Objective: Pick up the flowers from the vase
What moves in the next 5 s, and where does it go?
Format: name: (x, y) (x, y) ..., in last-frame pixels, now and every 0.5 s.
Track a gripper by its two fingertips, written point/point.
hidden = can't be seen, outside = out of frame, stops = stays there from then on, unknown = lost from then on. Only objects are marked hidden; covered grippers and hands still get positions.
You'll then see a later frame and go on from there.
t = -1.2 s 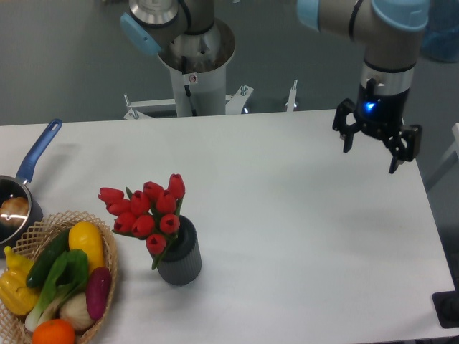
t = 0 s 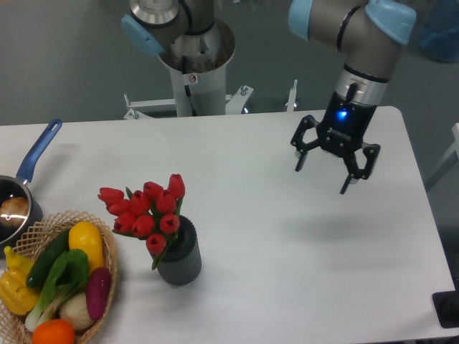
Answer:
red tulip bouquet: (150, 216) (150, 216) (150, 216) (150, 216) (150, 216) (150, 216) (149, 216) (148, 216) (145, 218) (142, 218) (140, 217)
gripper: (340, 190)/(299, 170) (290, 204)/(252, 178) (221, 224)/(191, 191) (200, 234)/(174, 199) (188, 236)/(163, 199) (182, 241)/(158, 203) (174, 242)/(151, 203) (167, 238)/(153, 214) (166, 236)/(151, 213) (161, 234)/(149, 214) (158, 230)/(147, 213)

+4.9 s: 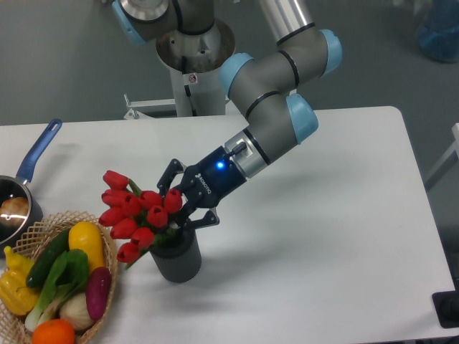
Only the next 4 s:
red tulip bouquet: (141, 218) (136, 211) (129, 195) (126, 172) (128, 149) (130, 125) (167, 117) (244, 128) (285, 153)
gripper: (159, 231)/(148, 214) (157, 226)/(146, 208) (147, 211)/(136, 193) (143, 183)/(130, 164) (127, 152)/(113, 132) (124, 128)/(110, 108) (179, 124)/(169, 113) (272, 130)/(259, 121) (311, 159)/(299, 151)

